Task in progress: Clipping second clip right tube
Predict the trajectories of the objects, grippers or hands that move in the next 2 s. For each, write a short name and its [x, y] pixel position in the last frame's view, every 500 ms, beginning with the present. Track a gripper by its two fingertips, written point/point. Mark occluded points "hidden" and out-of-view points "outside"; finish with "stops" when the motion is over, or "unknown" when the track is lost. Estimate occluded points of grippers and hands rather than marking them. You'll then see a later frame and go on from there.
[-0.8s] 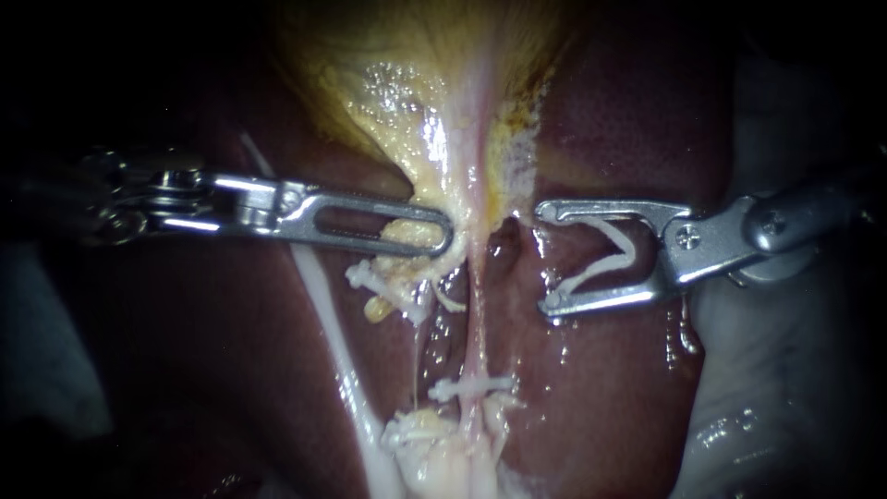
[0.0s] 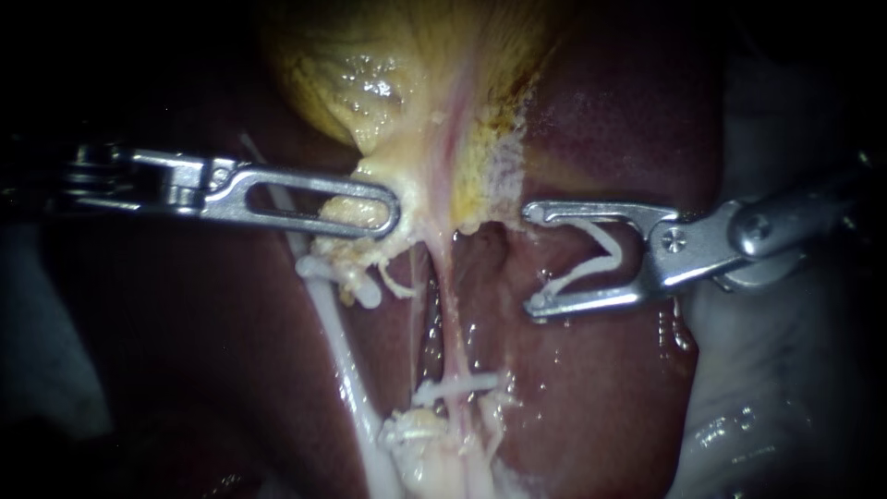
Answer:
white surgical clip: [578, 258] [527, 316] [464, 371] [439, 378] [439, 370]
right gripper: [524, 212]/[528, 309] [482, 279]/[474, 362] [421, 341]/[416, 414] [392, 369]/[391, 399] [391, 360]/[391, 378]

